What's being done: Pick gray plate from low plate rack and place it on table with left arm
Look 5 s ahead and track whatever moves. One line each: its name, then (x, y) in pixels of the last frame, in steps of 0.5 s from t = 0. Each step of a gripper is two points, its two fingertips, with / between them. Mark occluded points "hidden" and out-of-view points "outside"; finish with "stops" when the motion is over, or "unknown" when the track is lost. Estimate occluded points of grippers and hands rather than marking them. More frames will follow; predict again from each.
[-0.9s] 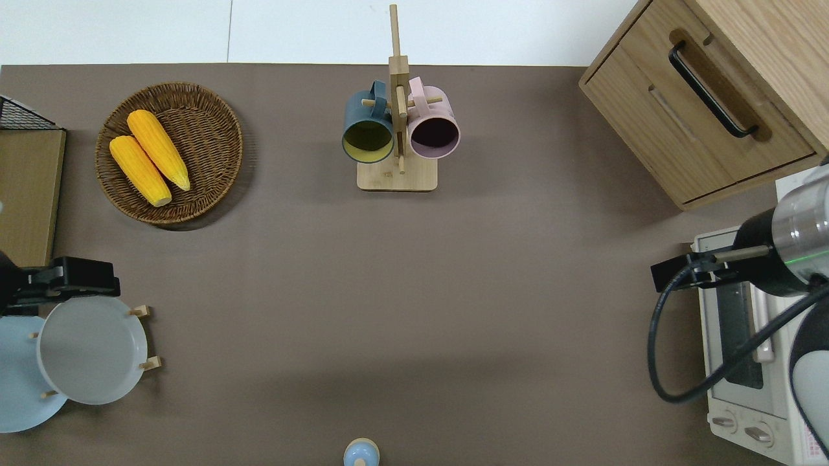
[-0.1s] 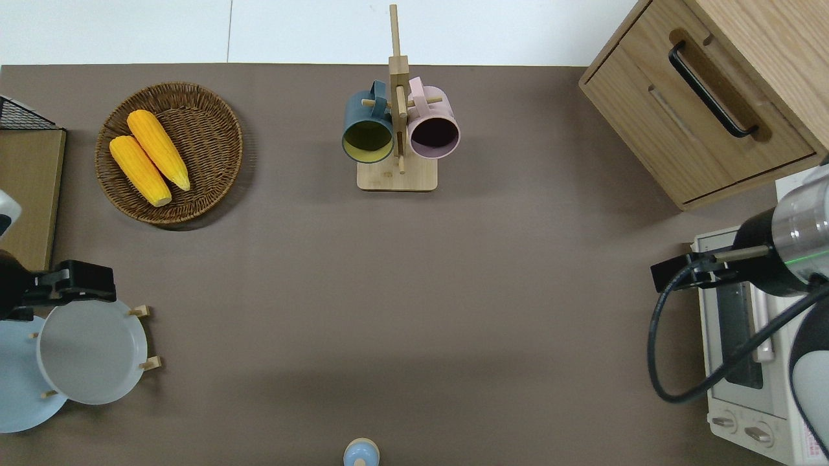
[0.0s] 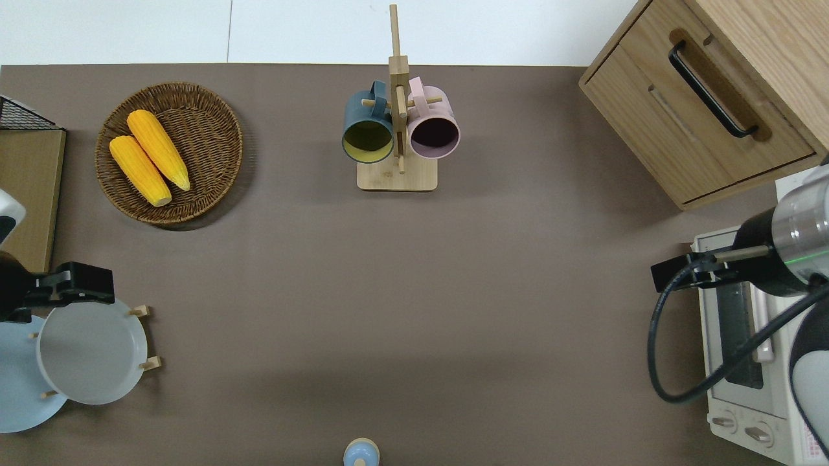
gray plate: (92, 349) (92, 349) (92, 349) (92, 349) (92, 349) (90, 347) (74, 344) (131, 336) (178, 338) (222, 343) (232, 348)
left gripper: (113, 290)/(113, 299) (109, 298)/(106, 308) (101, 313)/(95, 322) (83, 332)/(74, 339) (88, 331)/(76, 342) (82, 327)/(77, 334) (64, 324)/(60, 329) (99, 323)/(96, 330) (145, 328)/(142, 335) (194, 334)/(191, 341) (212, 337)/(209, 344)

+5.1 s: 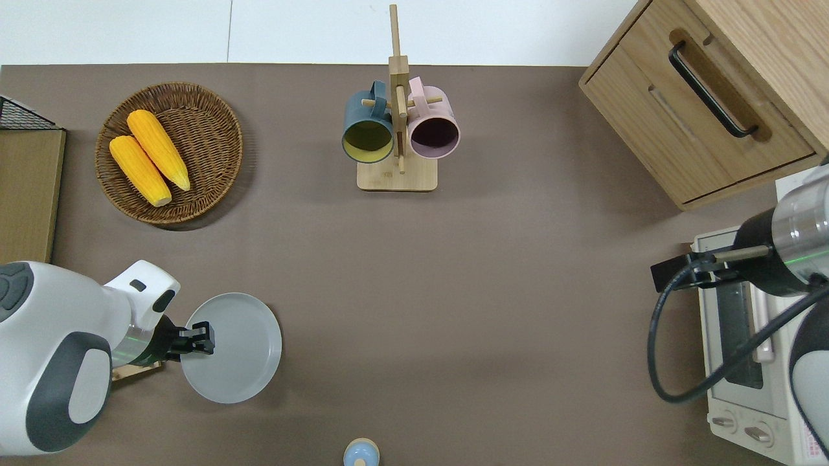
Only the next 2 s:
left gripper: (212, 337)/(210, 344) (217, 333)/(211, 341) (188, 319)/(183, 327) (150, 301)/(148, 310) (118, 286)/(118, 295)

